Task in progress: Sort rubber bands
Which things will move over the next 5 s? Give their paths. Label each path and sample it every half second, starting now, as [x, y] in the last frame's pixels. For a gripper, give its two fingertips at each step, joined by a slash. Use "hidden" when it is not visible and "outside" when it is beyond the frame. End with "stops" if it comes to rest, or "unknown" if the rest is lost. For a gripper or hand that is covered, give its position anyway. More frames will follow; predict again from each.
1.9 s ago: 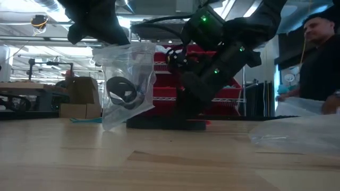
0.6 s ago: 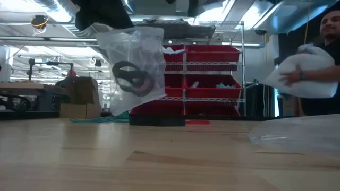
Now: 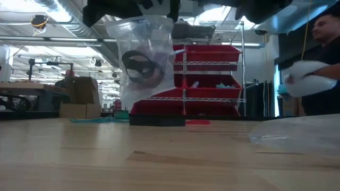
clear plastic zip bag: [144, 58] [138, 56] [125, 68] [125, 66] [123, 65] [124, 67] [127, 70] [130, 74] [125, 70] [116, 66] [122, 73]
curled black rubber band: [142, 69] [132, 67] [123, 77] [122, 74] [120, 74] [121, 76] [123, 79] [126, 83] [124, 80] [115, 75] [119, 84]
large black rubber band: hidden [149, 13] [144, 32] [149, 49] [148, 50] [149, 49] [150, 48] [152, 46] [150, 47] stops
robot's left gripper: [144, 22]/[144, 22] [141, 18]/[141, 18] [131, 30]/[131, 30] [132, 29]/[132, 29] [133, 27]/[133, 27] [135, 33]/[135, 33] [134, 31]/[134, 31] [144, 40]/[144, 40] [145, 38]/[145, 38] [143, 29]/[143, 29] [130, 36]/[130, 36]
robot's right gripper: outside outside [126, 22]/[126, 22] [132, 46]/[133, 46] [136, 53]/[136, 53] [130, 42]/[131, 42] [138, 45]/[138, 45] [139, 49]/[140, 50] [129, 38]/[138, 53] [126, 32]/[133, 49] [126, 30]/[132, 47]

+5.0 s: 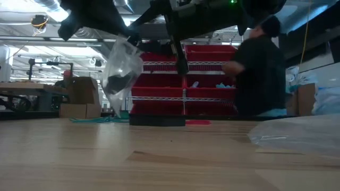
clear plastic zip bag: [122, 73] [118, 86] [117, 91] [117, 90] [117, 89] [116, 89] [115, 89] [123, 80] [127, 76] [131, 74] [127, 75]
curled black rubber band: [119, 84] [114, 99] [113, 106] [115, 106] [116, 107] [116, 107] [115, 108] [124, 94] [127, 89] [131, 86] [127, 87]
large black rubber band: [149, 45] [140, 64] [143, 88] [152, 116] [156, 127] [156, 127] [166, 125] [167, 82] hidden [143, 16] [149, 28]
robot's left gripper: [130, 36]/[130, 36] [123, 57]/[123, 57] [122, 57]/[122, 57] [121, 58]/[121, 58] [121, 59]/[121, 59] [121, 59]/[121, 59] [120, 59]/[120, 59] [124, 41]/[124, 41] [127, 40]/[127, 40] [131, 38]/[131, 38] [125, 41]/[125, 41]
robot's right gripper: [126, 30]/[132, 47] [127, 34]/[135, 51] [129, 48]/[137, 58] [171, 71]/[176, 78] [169, 113]/[166, 108] [167, 137]/[156, 130] [167, 126]/[167, 126] outside outside outside outside

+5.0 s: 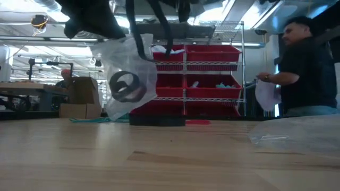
clear plastic zip bag: [127, 75] [121, 76] [122, 77] [121, 78] [120, 78] [120, 79] [120, 79] [120, 79] [120, 77] [120, 75] [120, 71]
curled black rubber band: [127, 87] [122, 89] [122, 90] [120, 91] [119, 92] [119, 92] [119, 92] [119, 92] [119, 90] [119, 88] [118, 83]
large black rubber band: [149, 28] [171, 105] [164, 129] [164, 129] [164, 129] [164, 129] [164, 129] [165, 129] hidden hidden hidden
robot's left gripper: [125, 41]/[125, 41] [121, 42]/[121, 42] [121, 43]/[121, 43] [120, 43]/[120, 43] [119, 44]/[119, 44] [119, 44]/[119, 44] [120, 44]/[120, 44] [120, 44]/[120, 44] [120, 44]/[120, 44] [118, 41]/[118, 41] [119, 26]/[119, 26]
robot's right gripper: outside [148, 78]/[149, 80] [158, 88]/[160, 93] [160, 138]/[164, 134] [154, 108]/[157, 113] [165, 141]/[166, 137] [176, 106]/[173, 112] [180, 146]/[179, 138] [174, 133]/[174, 133] [167, 16]/[168, 16] outside

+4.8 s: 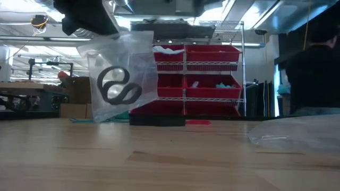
clear plastic zip bag: [121, 74] [119, 67] [117, 60] [113, 59] [112, 62] [110, 64] [107, 66] [111, 73] [104, 75] [101, 70] [100, 67]
curled black rubber band: [119, 86] [117, 78] [116, 70] [111, 68] [108, 72] [106, 75] [102, 79] [108, 85] [101, 87] [98, 85] [96, 83]
large black rubber band: hidden hidden [125, 10] [123, 11] [117, 19] [114, 29] [112, 36] [112, 36] [103, 38] [104, 38] [108, 38]
robot's left gripper: [118, 36]/[118, 36] [119, 23]/[119, 23] [120, 19]/[120, 19] [119, 19]/[119, 19] [115, 26]/[115, 26] [110, 32]/[110, 32] [109, 31]/[109, 31] [109, 34]/[109, 34] [96, 38]/[96, 38] [93, 27]/[93, 27] [102, 19]/[102, 19]
robot's right gripper: outside outside outside [104, 5]/[104, 5] [105, 13]/[105, 13] [107, 25]/[107, 25] [114, 41]/[114, 41] [118, 50]/[118, 50] [118, 47]/[118, 47] [126, 53]/[126, 53] [119, 50]/[119, 50]

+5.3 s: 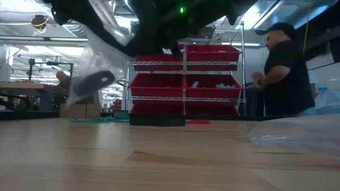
clear plastic zip bag: [99, 66] [103, 70] [103, 70] [101, 84] [101, 83] [103, 84] [104, 86] [104, 86] [103, 81] [97, 80] [92, 79]
curled black rubber band: [94, 83] [99, 88] [94, 84] [98, 100] [95, 99] [99, 99] [100, 99] [101, 98] [100, 94] [94, 94] [88, 94]
large black rubber band: [109, 38] [116, 45] [121, 49] [110, 60] [83, 68] [76, 65] [76, 67] [78, 71] [90, 71] [86, 71] [83, 70]
robot's left gripper: [101, 27]/[101, 27] [100, 29]/[100, 29] [110, 32]/[110, 32] [104, 48]/[104, 48] [104, 48]/[104, 48] [105, 48]/[105, 48] [104, 48]/[104, 48] [104, 48]/[104, 48] [104, 48]/[104, 48] [99, 42]/[99, 42] [98, 42]/[98, 42]
robot's right gripper: [123, 54]/[124, 54] [127, 57]/[127, 57] [125, 59]/[125, 59] [119, 50]/[127, 59] [114, 43]/[122, 51] [104, 29]/[108, 29] [93, 49]/[99, 44] [79, 66]/[84, 59] [87, 59]/[88, 59] [105, 52]/[105, 52] [102, 47]/[103, 47]

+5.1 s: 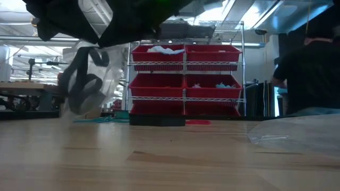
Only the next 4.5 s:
clear plastic zip bag: [91, 79] [100, 79] [101, 81] [102, 81] [103, 81] [104, 81] [102, 80] [96, 79] stops
curled black rubber band: [87, 94] [95, 96] [95, 96] [95, 96] [97, 95] [100, 92] [98, 93] [92, 96] [90, 97] [89, 97]
large black rubber band: [82, 70] [74, 72] [73, 70] [72, 69] [69, 68] [63, 64] [64, 51] [68, 32] [89, 12] [98, 17]
robot's left gripper: [98, 42]/[98, 42] [98, 42]/[98, 42] [99, 42]/[99, 42] [99, 42]/[99, 42] [99, 41]/[99, 41] [103, 36]/[103, 36] [102, 37]/[102, 37] [93, 41]/[93, 41] stops
robot's right gripper: [101, 45]/[104, 45] [102, 22]/[109, 29] [102, 51]/[114, 61] [71, 36]/[87, 52] [58, 35]/[75, 51] [65, 41]/[81, 55] [67, 46]/[67, 46] [82, 8]/[82, 8] outside [112, 12]/[113, 12]

